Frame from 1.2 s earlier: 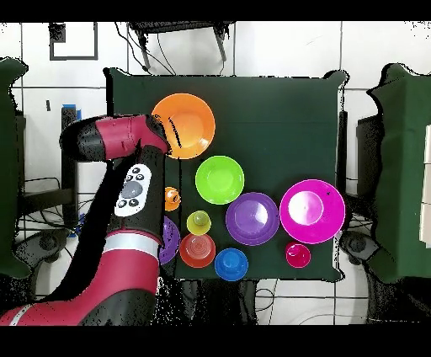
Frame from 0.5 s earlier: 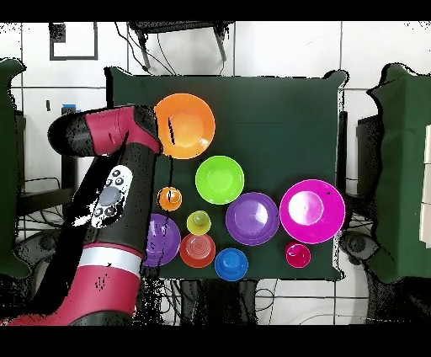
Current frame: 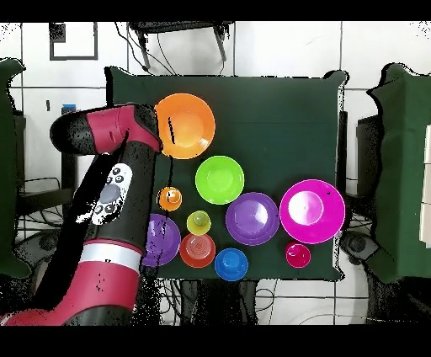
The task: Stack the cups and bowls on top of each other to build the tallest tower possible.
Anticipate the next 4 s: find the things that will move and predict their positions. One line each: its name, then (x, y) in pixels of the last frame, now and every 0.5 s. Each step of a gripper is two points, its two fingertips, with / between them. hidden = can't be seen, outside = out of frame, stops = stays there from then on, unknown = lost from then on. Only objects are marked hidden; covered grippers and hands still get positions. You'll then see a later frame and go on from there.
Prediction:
gripper: (141, 121)/(154, 121) (150, 130)/(162, 130) (154, 134)/(166, 135) (157, 135)/(168, 135) (156, 134)/(167, 135) (153, 134)/(164, 135) (152, 134)/(164, 134) stops

